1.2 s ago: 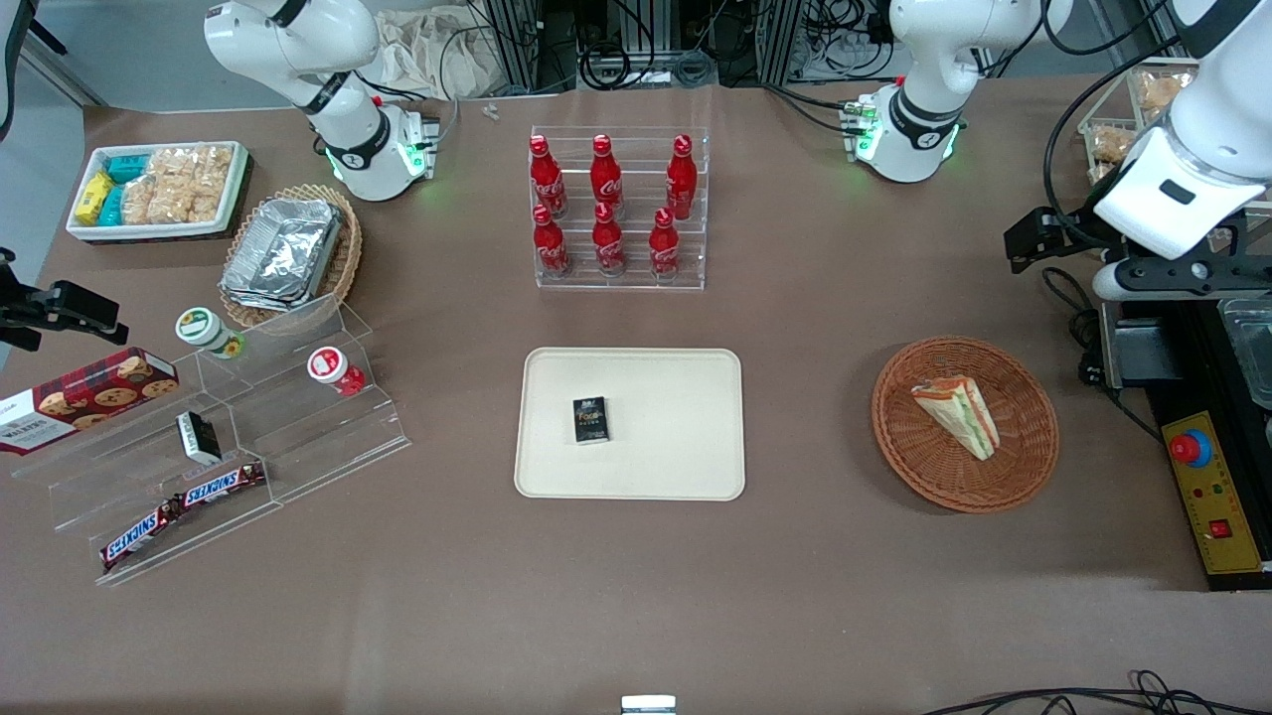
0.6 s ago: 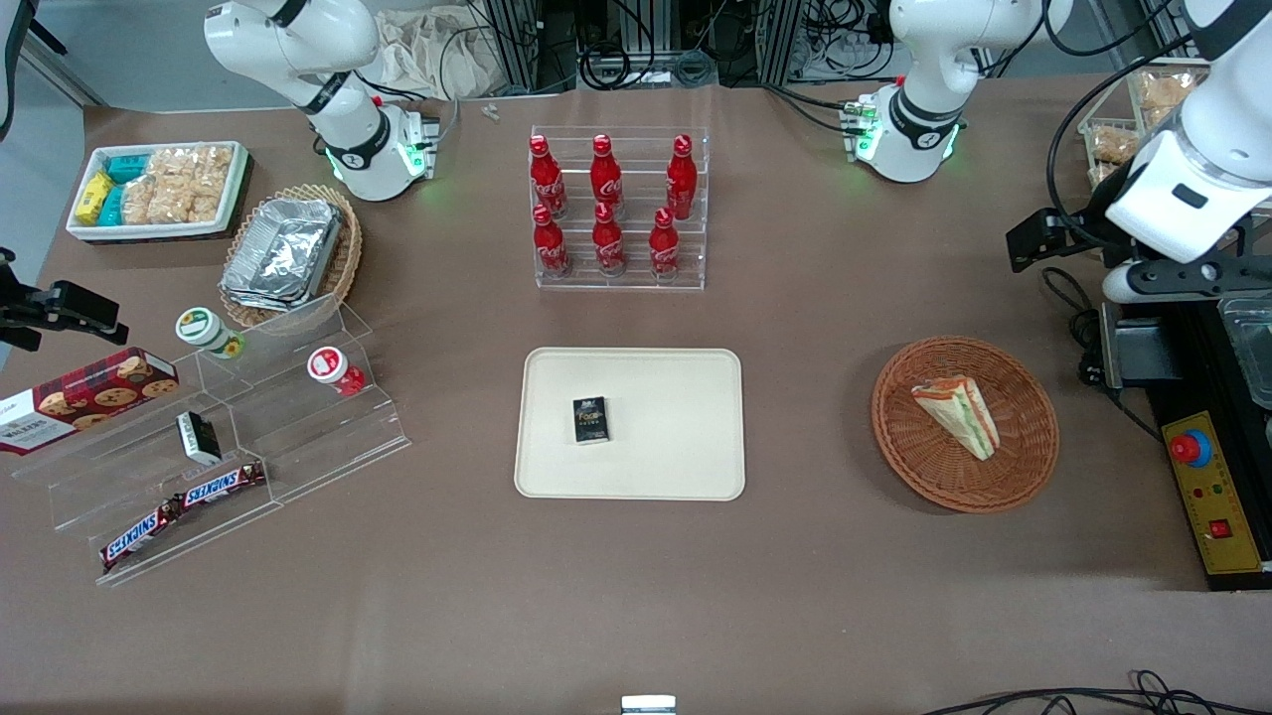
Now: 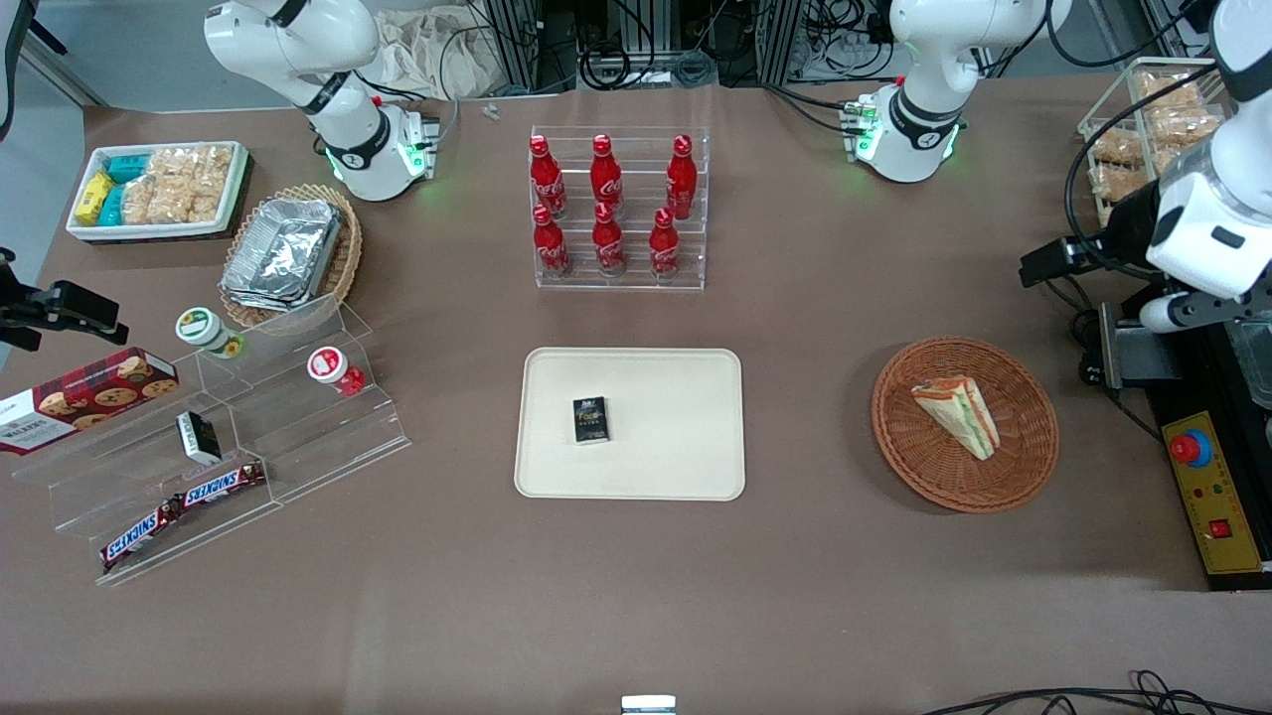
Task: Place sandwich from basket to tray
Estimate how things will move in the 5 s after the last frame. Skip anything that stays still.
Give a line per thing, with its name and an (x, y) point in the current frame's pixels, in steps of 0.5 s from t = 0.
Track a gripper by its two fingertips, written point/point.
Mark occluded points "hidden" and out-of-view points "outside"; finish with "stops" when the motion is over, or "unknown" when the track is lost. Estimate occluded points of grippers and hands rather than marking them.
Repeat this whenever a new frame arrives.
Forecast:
triangular sandwich: (960, 413) (960, 413) (960, 413) (960, 413) (960, 413) (960, 413) (969, 415) (983, 391) (909, 393) (810, 405) (742, 415)
gripper: (1028, 292)/(1101, 275) (1012, 335)/(1074, 310) (987, 373)/(1035, 340) (968, 403)/(1008, 365) (949, 420)/(985, 383) (943, 422)/(971, 392) (955, 420)/(966, 408) (992, 385)/(1002, 378) (888, 369)/(899, 365) (771, 373)/(782, 372) (719, 397)/(729, 398)

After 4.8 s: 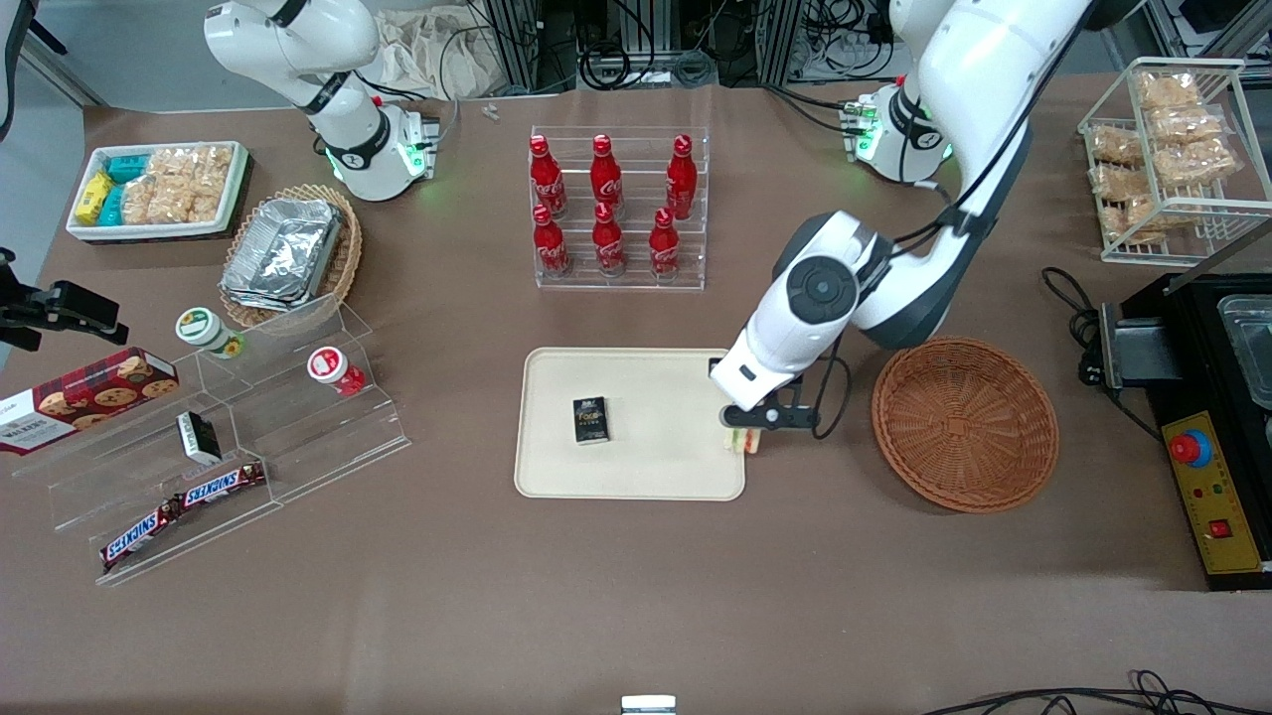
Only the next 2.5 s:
triangular sandwich: (747, 413) (733, 418) (719, 424) stops
gripper: (733, 393)/(743, 393) (710, 405)/(720, 405) (710, 413)/(721, 413) (695, 419)/(740, 417) (748, 392)/(812, 383) (850, 335)/(923, 327)

